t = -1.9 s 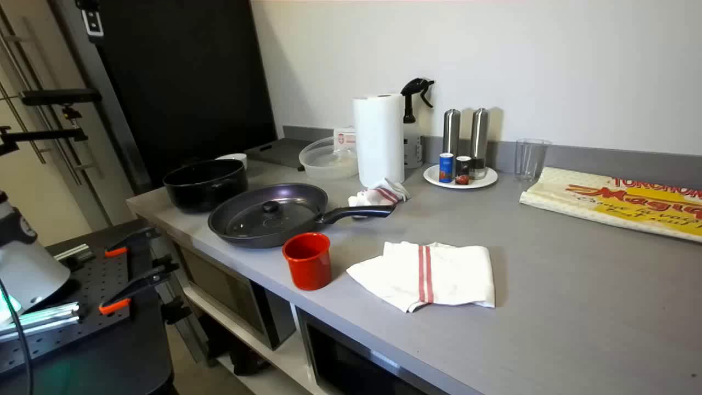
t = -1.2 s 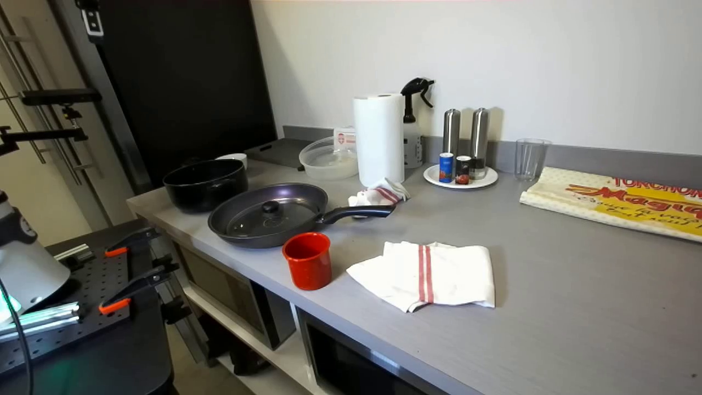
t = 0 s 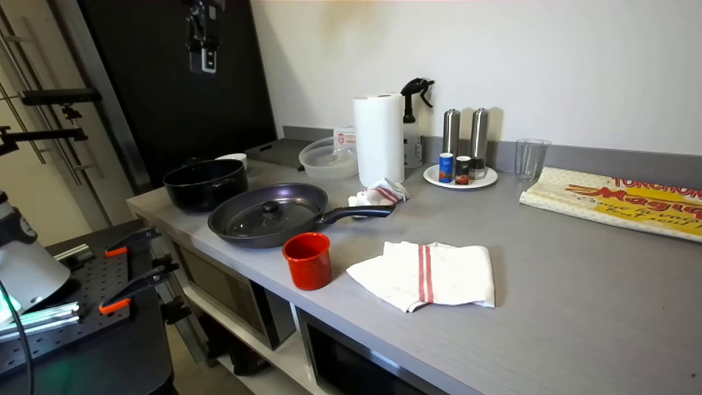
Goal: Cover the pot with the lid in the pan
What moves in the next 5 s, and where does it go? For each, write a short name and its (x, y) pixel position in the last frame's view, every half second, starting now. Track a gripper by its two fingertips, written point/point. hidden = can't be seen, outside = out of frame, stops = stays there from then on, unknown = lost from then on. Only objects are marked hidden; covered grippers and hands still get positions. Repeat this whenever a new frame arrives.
gripper: (212, 73)/(201, 74) (257, 105)/(241, 103) (274, 135)/(257, 130) (282, 160)/(266, 152) (283, 182)/(268, 172) (284, 199)/(269, 188) (279, 206)/(264, 195) (279, 211)/(265, 200) (277, 212)/(268, 205) (277, 211)/(269, 205) (276, 204)/(269, 198)

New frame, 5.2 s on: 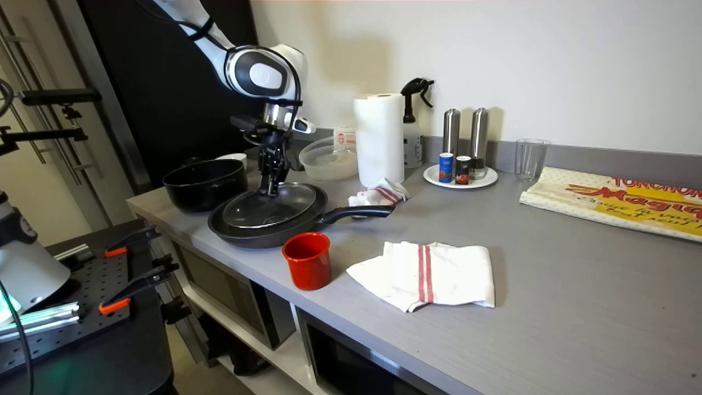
glass lid with black knob: (270, 205) (268, 189) (269, 172) (261, 150) (247, 140) (233, 142) (220, 143) (216, 145) (216, 146) (215, 152) (207, 159)
gripper: (274, 196)/(266, 190) (269, 177)/(261, 172) (273, 163)/(265, 158) (266, 135)/(257, 132) (247, 121)/(237, 120) (233, 119)/(222, 121) (223, 125)/(211, 128) (221, 127)/(208, 131) (221, 128)/(208, 132) (222, 136)/(208, 139) (215, 144)/(201, 147)

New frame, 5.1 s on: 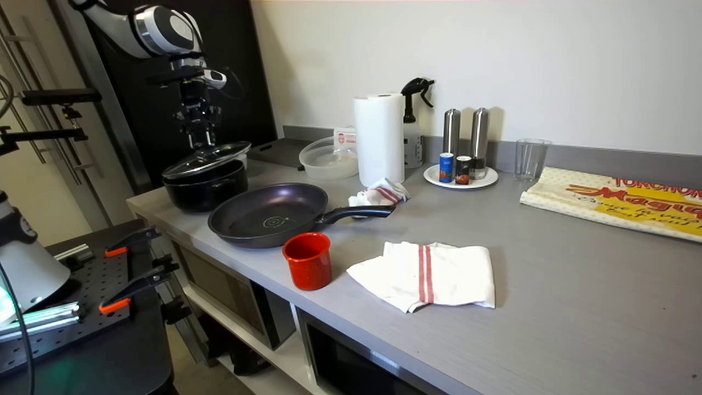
gripper: (214, 145)/(199, 147) (212, 148)/(198, 151) (214, 153)/(200, 156) (214, 152)/(200, 154) (213, 151)/(199, 154) (210, 150)/(195, 153) (210, 150)/(196, 151) (214, 150)/(199, 151) (212, 156)/(197, 156) stops

